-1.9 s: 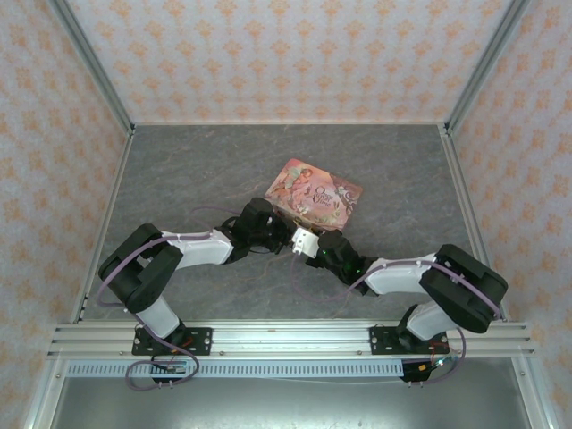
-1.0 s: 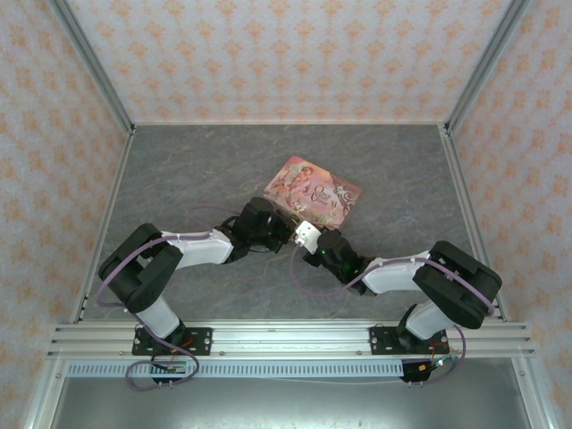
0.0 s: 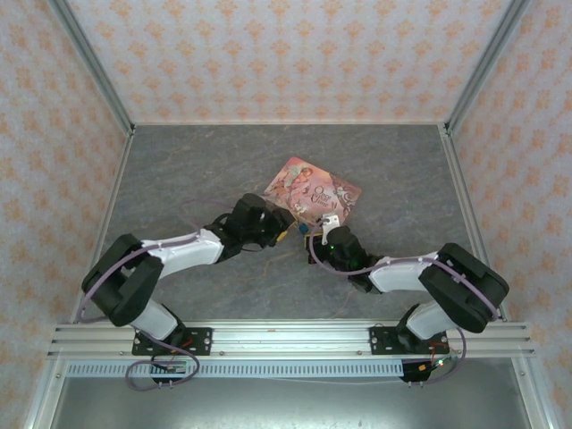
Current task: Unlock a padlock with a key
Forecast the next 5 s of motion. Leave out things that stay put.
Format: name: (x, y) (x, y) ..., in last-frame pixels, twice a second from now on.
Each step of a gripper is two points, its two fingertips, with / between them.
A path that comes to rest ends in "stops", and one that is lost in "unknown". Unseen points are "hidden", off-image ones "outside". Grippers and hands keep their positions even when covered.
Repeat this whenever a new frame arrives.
pink illustrated box: (313, 196) (317, 193) (317, 193) (317, 194) (316, 196) (314, 198) (306, 204) (291, 206) (284, 210) stops
small blue padlock: (303, 227) (310, 226) (306, 227) (301, 228) (301, 229) (300, 230) (294, 235) (287, 239) (290, 243) hidden hidden
small metal key: hidden (316, 235) (305, 235) (297, 234) (297, 235) (297, 236) (291, 241) (284, 246) (287, 250) hidden hidden
robot's left gripper: (291, 231)/(299, 221) (270, 227)/(282, 216) (259, 227)/(274, 213) (254, 192)/(280, 182) (268, 180)/(294, 175) (274, 184)/(296, 178) (260, 204)/(282, 196) (247, 215)/(268, 204) (240, 229)/(260, 216) (241, 231)/(262, 217) (246, 230)/(267, 217)
robot's right gripper: (306, 239)/(306, 239) (313, 239)/(313, 239) (321, 234)/(334, 235) (328, 224)/(354, 223) (336, 229)/(365, 229) (336, 233)/(365, 233) (319, 232)/(342, 230) (311, 230)/(331, 227) (315, 207)/(336, 204) (309, 243)/(326, 234) (291, 245)/(306, 237)

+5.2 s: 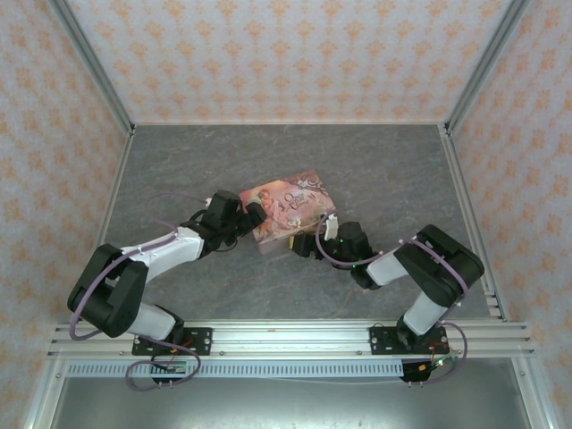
small blue padlock: hidden hidden hidden (296, 245) (297, 246) (302, 243) (307, 239) (310, 235) (306, 232) stops
small metal key: hidden hidden hidden (293, 252) (294, 254) (299, 251) (306, 247) (308, 243) (303, 240) stops
robot's right gripper: (290, 244)/(304, 236) (289, 244)/(299, 238) (292, 244)/(299, 240) (295, 243)/(299, 241) (299, 243)/(299, 243) (306, 240)/(306, 240) (312, 231)/(312, 231) (313, 228)/(313, 228) (312, 227)/(312, 227) (316, 224)/(319, 225) (305, 228)/(319, 228)

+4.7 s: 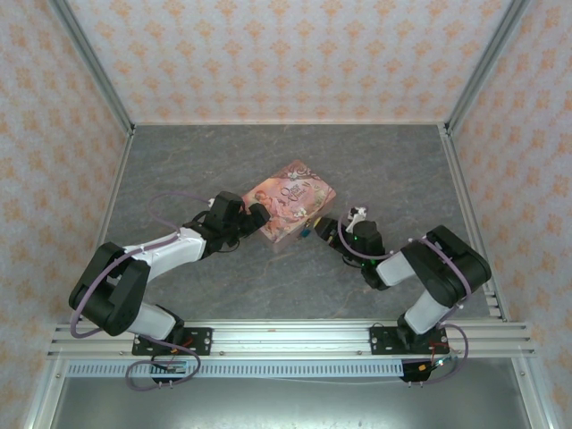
robot's right gripper: (314, 225)/(325, 228) (300, 226)/(313, 225) (297, 226)/(305, 225) (299, 228)/(306, 227) (301, 232)/(307, 231) (302, 237)/(307, 235) (301, 237)/(309, 234) (296, 233)/(303, 230) (299, 234)/(302, 233) (302, 234)/(302, 234) (307, 228)/(307, 228)

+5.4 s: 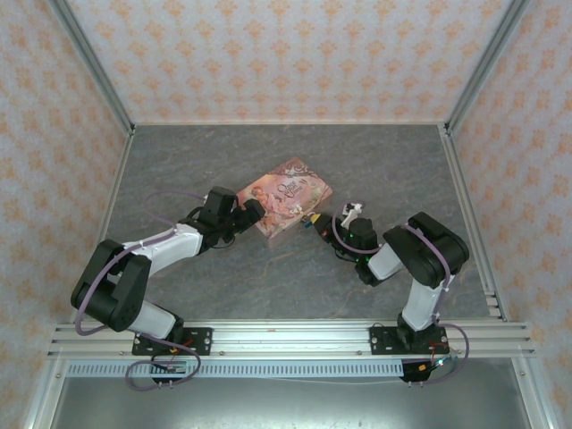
small blue padlock: (307, 223) (318, 236) (329, 250) (337, 262) (332, 266) (327, 265) stops
small metal key: (305, 230) (317, 244) (328, 259) (337, 272) (332, 275) (327, 275) stops
robot's left gripper: (243, 227)/(264, 213) (231, 229)/(255, 215) (207, 213)/(234, 202) (194, 224)/(222, 212) (191, 226)/(220, 214) (188, 226)/(218, 214) (165, 203)/(200, 195) (161, 203)/(196, 199) (174, 200)/(206, 199) (172, 194)/(204, 191) (173, 194)/(205, 192)
robot's right gripper: (312, 219)/(312, 219) (326, 214)/(326, 214) (339, 232)/(339, 232) (337, 259)/(337, 259) (331, 262)/(332, 262) (331, 245)/(342, 243) (366, 218)/(401, 212) (393, 216)/(427, 219) (385, 210)/(417, 211) (385, 191)/(416, 192) (384, 196)/(415, 197)

